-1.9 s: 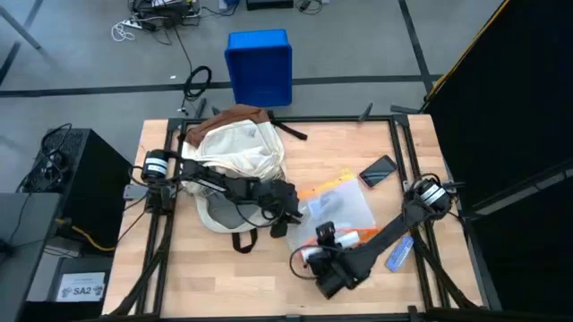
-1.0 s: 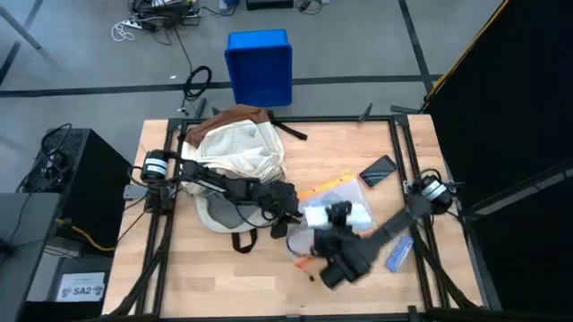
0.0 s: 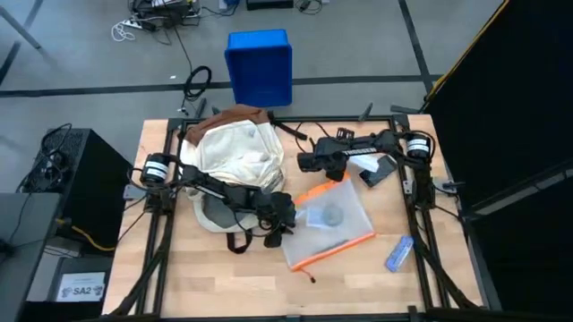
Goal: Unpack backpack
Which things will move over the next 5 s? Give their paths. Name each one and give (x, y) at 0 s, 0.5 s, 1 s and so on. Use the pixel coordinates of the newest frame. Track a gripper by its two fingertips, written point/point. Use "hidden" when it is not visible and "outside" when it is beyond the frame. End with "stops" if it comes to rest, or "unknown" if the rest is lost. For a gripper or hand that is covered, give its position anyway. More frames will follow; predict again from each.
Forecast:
black pen: (330, 247) (330, 247) (330, 247) (330, 247) (330, 247) (330, 247) hidden hidden (340, 253) hidden hidden
right gripper: (342, 165)/(346, 149) (338, 173)/(345, 148) (333, 255)/(348, 250) (326, 251)/(338, 248) (323, 250)/(335, 246) (321, 249)/(334, 244) (322, 244)/(332, 241) (325, 242)/(330, 241) (332, 251)/(337, 249) (352, 241)/(356, 241) (356, 238)/(362, 240)

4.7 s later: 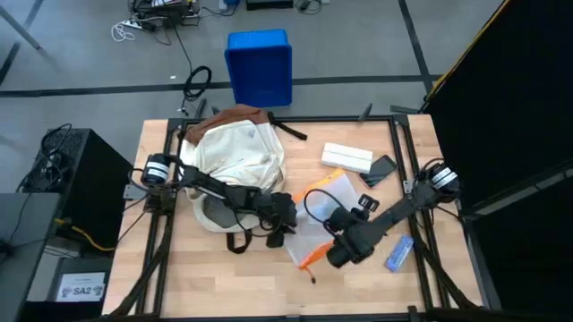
small bottle with pink cap: (298, 214) (298, 214) (298, 214) (297, 213) (297, 213) (295, 211) (298, 215) (299, 227) (300, 231) stops
left gripper: (296, 229)/(295, 233) (296, 229)/(295, 233) (296, 228)/(294, 233) (293, 221)/(290, 228) (290, 214)/(286, 224) (287, 200)/(285, 206) (291, 206)/(289, 211) (292, 218)/(290, 223) stops
right gripper: (363, 233)/(367, 234) (352, 241)/(359, 243) (341, 248)/(349, 251) (329, 251)/(338, 253) (318, 254)/(326, 255) (315, 248)/(321, 250) (321, 242)/(326, 245) (325, 240)/(330, 242) (328, 235)/(334, 238) (324, 227)/(331, 231) (323, 232)/(331, 234)

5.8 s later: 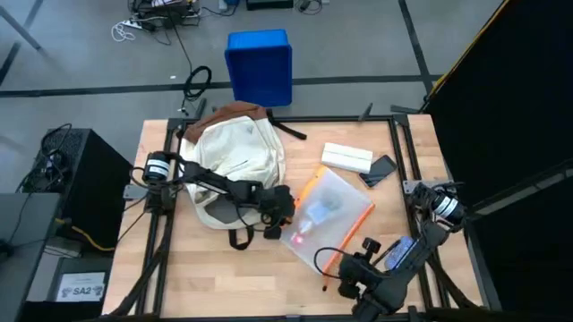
mesh pouch with orange zipper: (326, 219) (327, 220) (327, 220) (326, 219) (324, 218) (323, 217) (326, 220) (329, 222) (320, 226) stops
coiled cable in clear bag: (331, 202) (333, 201) (332, 200) (332, 201) (332, 201) (332, 201) (335, 207) (342, 211) (334, 215) (327, 214) (320, 214)
small light blue packet: (318, 212) (321, 213) (320, 211) (319, 211) (318, 211) (318, 211) (319, 214) (324, 215) (316, 220) (311, 222) (305, 223)
left gripper: (292, 219)/(290, 224) (294, 216)/(292, 220) (294, 218)/(292, 223) (298, 226)/(295, 231) (301, 234)/(298, 240) (305, 241)/(302, 249) (313, 238)/(309, 250) (307, 233)/(303, 243) (304, 245)/(301, 250) (301, 248)/(299, 253) (299, 252)/(297, 256)
right gripper: (343, 267)/(350, 259) (346, 263)/(353, 256) (340, 255)/(346, 248) (332, 253)/(338, 247) (324, 252)/(329, 247) (316, 250)/(321, 246) (316, 253)/(321, 249) (320, 256)/(322, 251) (338, 242)/(341, 237) stops

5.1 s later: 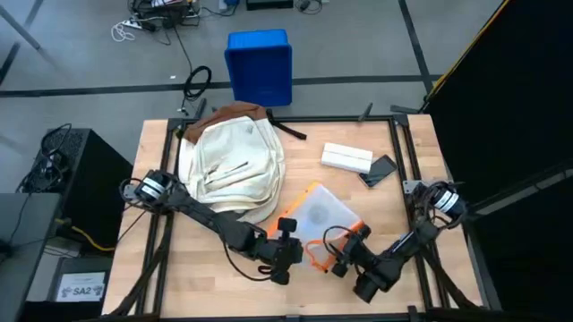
mesh pouch with orange zipper: (315, 226) (311, 227) (304, 227) (300, 228) stops
coiled cable in clear bag: (319, 214) (315, 214) (308, 215) (305, 218) (303, 220) hidden hidden hidden hidden hidden hidden
right gripper: (336, 244)/(341, 237) (321, 244)/(327, 233) (312, 246)/(318, 235) (306, 245)/(312, 233) (303, 236)/(309, 227) (316, 241)/(321, 233) (329, 245)/(334, 239) (335, 244)/(339, 238) (330, 234)/(333, 228) (324, 224)/(328, 218) (326, 230)/(329, 224)

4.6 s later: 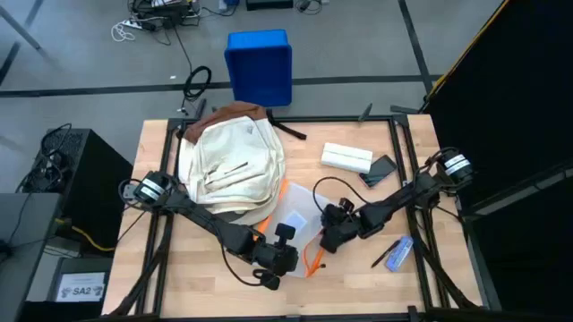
mesh pouch with orange zipper: (296, 228) (296, 228) (296, 228) (298, 228) (300, 229) (294, 230) (284, 230) (283, 230) (281, 230) (281, 232) (281, 236)
small light blue packet: (295, 222) (295, 222) (295, 222) (297, 222) (299, 222) (294, 225) (285, 227) (284, 227) (282, 228) (282, 234) (282, 242)
left gripper: (294, 258)/(292, 262) (294, 258)/(292, 262) (294, 258)/(292, 262) (299, 256)/(296, 261) (304, 255)/(301, 260) (289, 255)/(287, 260) (272, 254)/(271, 258) (271, 253)/(269, 257) (272, 252)/(270, 256) (273, 248)/(271, 251) (274, 243)/(272, 246)
right gripper: (323, 222)/(327, 216) (328, 232)/(331, 226) (339, 241)/(344, 235) (333, 246)/(338, 237) (318, 247)/(323, 237) (311, 241)/(316, 229) (302, 240)/(309, 224) (295, 244)/(302, 226) (289, 241)/(295, 223) (291, 249)/(296, 232) (296, 260)/(300, 243)

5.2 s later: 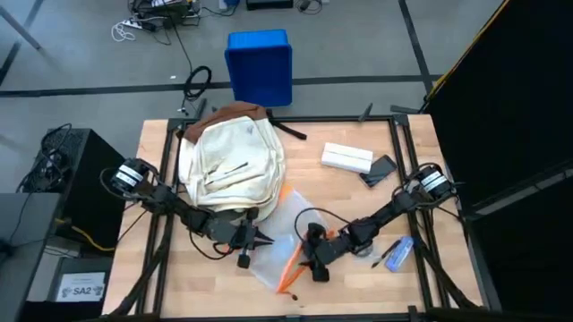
right gripper: (298, 265)/(301, 248) (294, 252)/(297, 233) (291, 251)/(294, 231) (287, 250)/(287, 232) (283, 249)/(281, 234) (278, 248)/(275, 235) (283, 249)/(280, 239) (287, 250)/(284, 242) (294, 251)/(292, 244) (311, 247)/(309, 241) (328, 244)/(326, 237)

